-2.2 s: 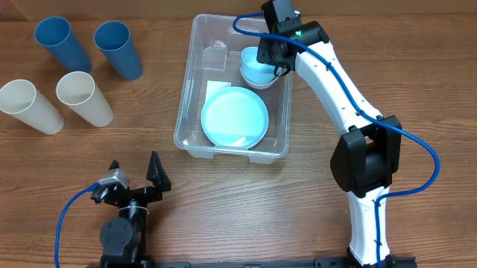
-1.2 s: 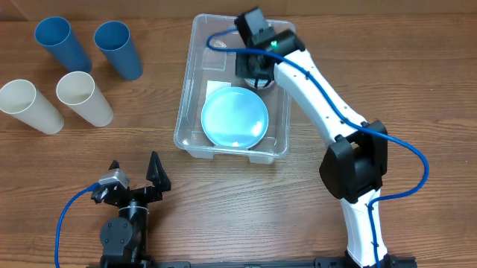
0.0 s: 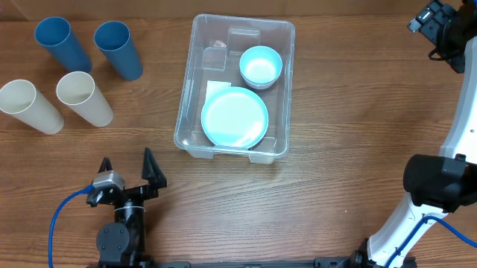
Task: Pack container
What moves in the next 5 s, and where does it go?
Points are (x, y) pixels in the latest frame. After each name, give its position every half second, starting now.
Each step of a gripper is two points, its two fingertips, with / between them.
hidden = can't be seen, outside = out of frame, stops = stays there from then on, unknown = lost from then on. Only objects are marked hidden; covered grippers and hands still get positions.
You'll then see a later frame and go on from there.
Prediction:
cream cup: (85, 99) (85, 99) (85, 99) (86, 100) (101, 89) (158, 39) hidden (215, 45) (216, 44) stops
robot's left gripper: (113, 158)/(148, 149) (86, 91)/(136, 82) (80, 81)/(121, 66) (84, 90)/(115, 79) (111, 92)/(111, 92) (188, 43)/(188, 43) (224, 39)/(225, 39) (225, 55)/(225, 55) (203, 33)/(225, 32) (202, 24)/(228, 22) (186, 26)/(215, 24)

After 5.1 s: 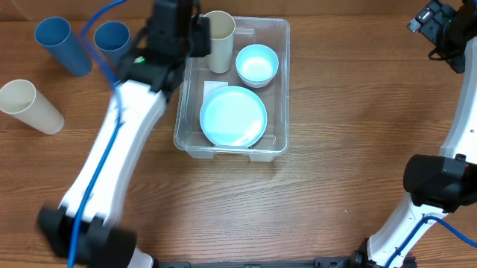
cream cup: (31, 106) (31, 106) (31, 106) (35, 101) (71, 59) (157, 2) (214, 4) (214, 14) (217, 26) (218, 30) (218, 32)
robot's left gripper: (166, 31)/(199, 27) (33, 103)/(67, 73) (17, 107)/(48, 79) (55, 100)/(56, 100) (82, 63)/(82, 63) outside (218, 23)/(218, 23) (219, 35)/(219, 35) (207, 29)/(236, 31) (208, 8)/(240, 11) outside

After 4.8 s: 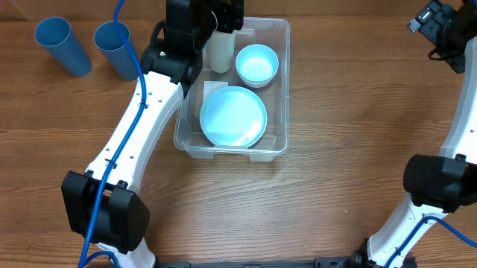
dark blue cup: (118, 50) (118, 50) (118, 50) (125, 38) (142, 7) hidden (208, 65) stops
robot's left gripper: outside (140, 23)/(176, 18) (113, 35)/(146, 28) (138, 46)/(138, 46) (156, 19)/(157, 19) (212, 58)/(212, 58) (219, 68)/(220, 68) (208, 58)/(231, 60) outside (48, 22)/(78, 8) (83, 43)/(88, 40)

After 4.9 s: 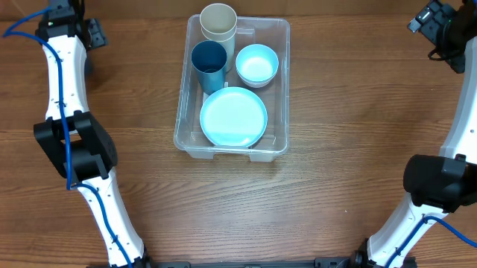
dark blue cup: (63, 46) hidden hidden (205, 46) (207, 54) (207, 57) stops
robot's left gripper: (75, 46)/(95, 37) (115, 25)/(115, 25) (234, 46)/(234, 46) (217, 53)/(217, 53) (223, 57)/(223, 57) (205, 44)/(244, 51) (165, 66)/(216, 66) (43, 47)/(101, 29) (100, 136)/(142, 133) (123, 159)/(159, 157) (122, 159)/(159, 157)

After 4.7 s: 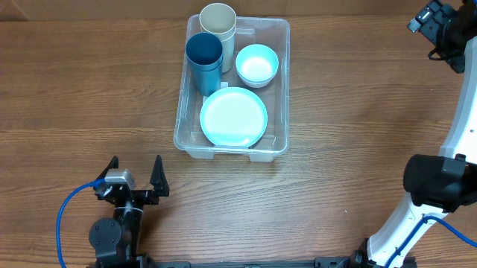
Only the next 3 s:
robot's right gripper: (417, 28)/(449, 57) (418, 28)/(450, 57) outside/(460, 29) (383, 60)/(425, 77) (355, 138)/(393, 141) (339, 148)/(378, 144) (335, 152)/(374, 149)

